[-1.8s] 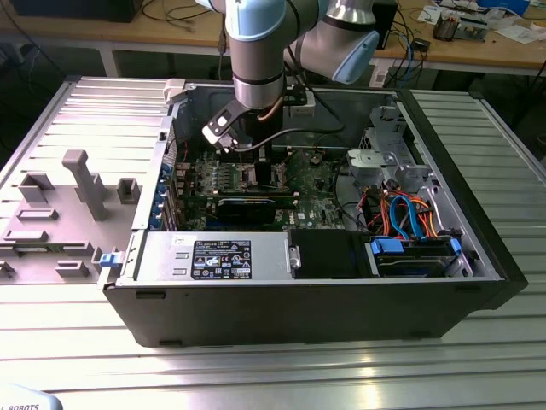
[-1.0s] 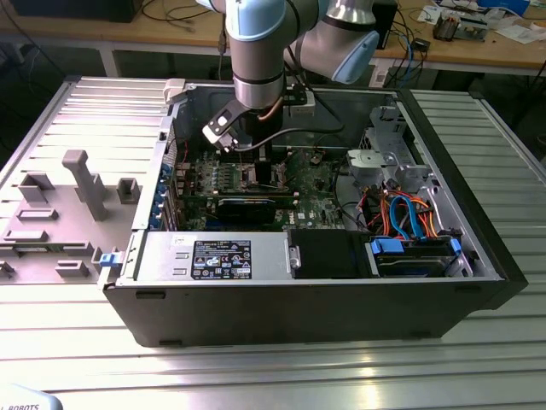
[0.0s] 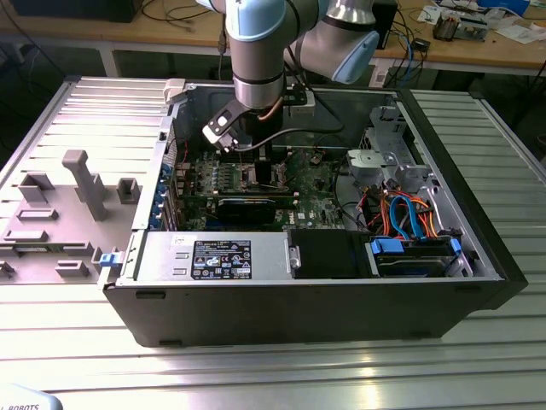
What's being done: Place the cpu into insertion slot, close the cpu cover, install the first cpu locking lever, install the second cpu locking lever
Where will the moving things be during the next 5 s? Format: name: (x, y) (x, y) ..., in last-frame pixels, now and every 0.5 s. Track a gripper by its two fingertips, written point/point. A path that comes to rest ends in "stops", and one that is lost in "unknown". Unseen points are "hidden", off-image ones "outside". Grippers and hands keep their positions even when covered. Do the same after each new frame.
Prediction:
gripper: (265, 186)/(264, 163) (265, 185)/(264, 162) (265, 182)/(263, 159) (264, 177)/(264, 164) (264, 172)/(264, 170) stops

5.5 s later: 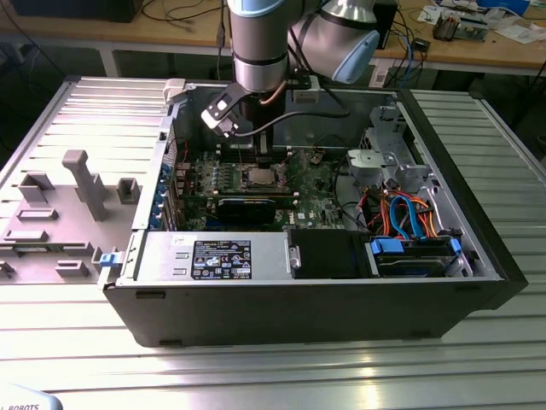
gripper: (265, 167)/(264, 167) (265, 165)/(265, 165) (265, 164)/(265, 163) (265, 162)/(265, 161) (260, 161)/(260, 161) (259, 160)/(259, 159) (260, 155)/(260, 155) (259, 155)/(259, 155) (259, 155)/(259, 155) (260, 155)/(260, 155) (268, 155)/(268, 155)

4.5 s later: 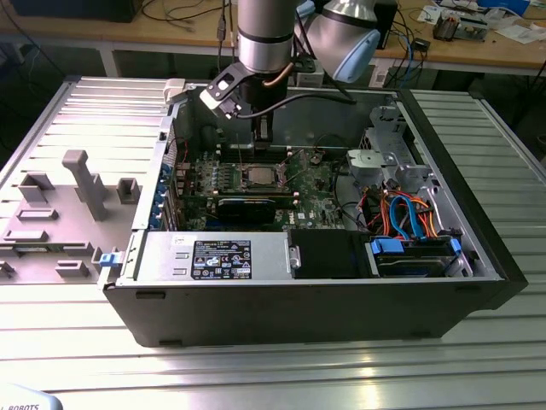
gripper: (260, 155)/(260, 155) (268, 155)/(268, 155) (275, 155)/(275, 155) (277, 154)/(277, 154) (278, 150)/(278, 150) (282, 147)/(282, 147) (292, 147)/(292, 147) (303, 148)/(303, 148) (308, 149)/(308, 148) (308, 149)/(308, 148) (314, 151)/(314, 151)

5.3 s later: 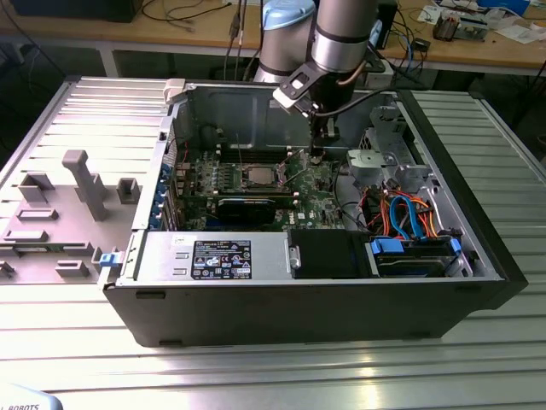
gripper: (315, 153)/(315, 153) (316, 157)/(316, 156) (315, 158)/(315, 158) (312, 158)/(312, 158) (306, 158)/(306, 158) (306, 158)/(306, 158) (305, 158)/(305, 158) (303, 158)/(303, 158) (302, 158)/(302, 158) (300, 158)/(300, 158) (297, 158)/(297, 158)

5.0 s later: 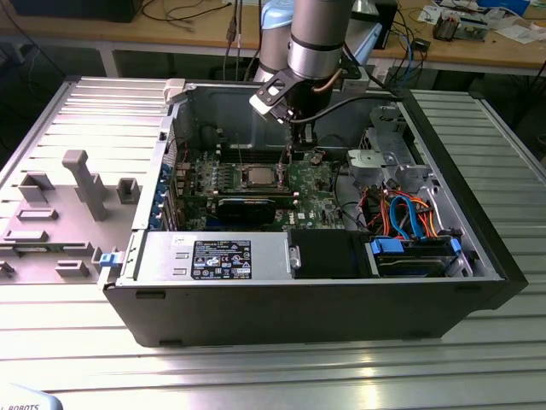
metal CPU cover frame: (284, 162) (283, 162) (281, 162) (271, 169) (262, 175) stops
gripper: (297, 158)/(297, 158) (294, 158)/(294, 158) (292, 158)/(292, 158) (290, 158)/(290, 158) (289, 158)/(289, 158) (289, 158)/(289, 158) (287, 158)/(287, 158) (287, 158)/(287, 158) (287, 158)/(287, 158) (287, 159)/(287, 158) (282, 159)/(282, 159)

